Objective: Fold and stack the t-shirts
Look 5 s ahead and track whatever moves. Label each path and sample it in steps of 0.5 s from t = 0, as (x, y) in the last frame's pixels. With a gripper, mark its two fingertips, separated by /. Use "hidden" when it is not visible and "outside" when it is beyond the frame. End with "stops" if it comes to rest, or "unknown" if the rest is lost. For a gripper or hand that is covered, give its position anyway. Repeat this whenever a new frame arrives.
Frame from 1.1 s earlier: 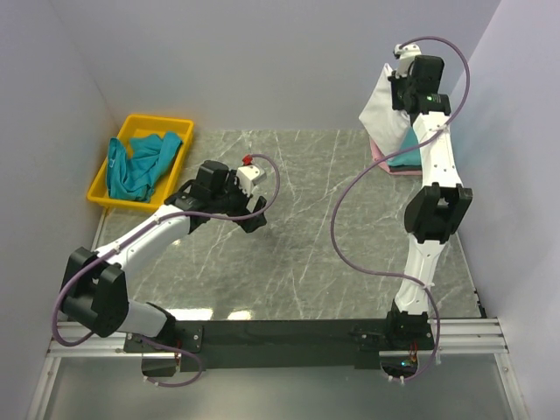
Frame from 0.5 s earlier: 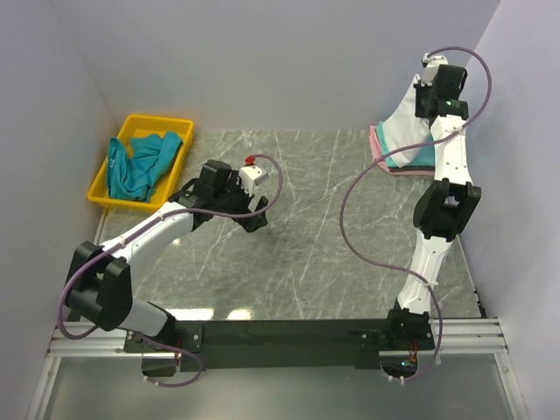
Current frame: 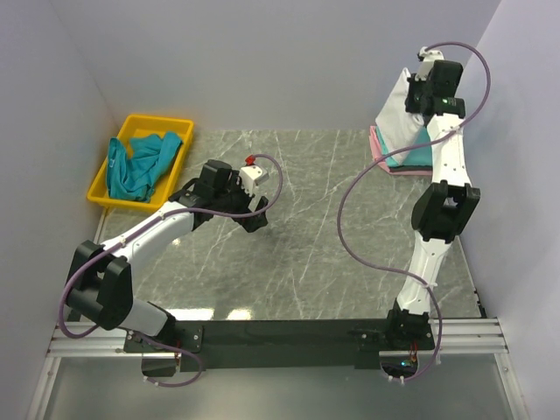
white t-shirt: (400, 119) (395, 116) (396, 118) (387, 115) (384, 114) (399, 124) (404, 133) (410, 139) stops
robot's left gripper: (249, 204)/(267, 222) (249, 204)/(267, 222) (249, 203)/(267, 222) (249, 205)/(266, 224) (249, 206)/(267, 224) (250, 207)/(267, 225) (252, 209)/(269, 227) (255, 207)/(271, 224) (252, 203)/(269, 219) (226, 171)/(246, 180) (217, 169)/(237, 175)
robot's right gripper: (406, 101)/(406, 101) (392, 94)/(392, 94) (402, 103)/(402, 103) (393, 101)/(393, 101) (390, 100)/(390, 100) (410, 106)/(410, 106) (420, 117)/(420, 117) (428, 130)/(430, 130) (426, 134)/(447, 128) (377, 111)/(398, 104) (421, 158)/(423, 158)

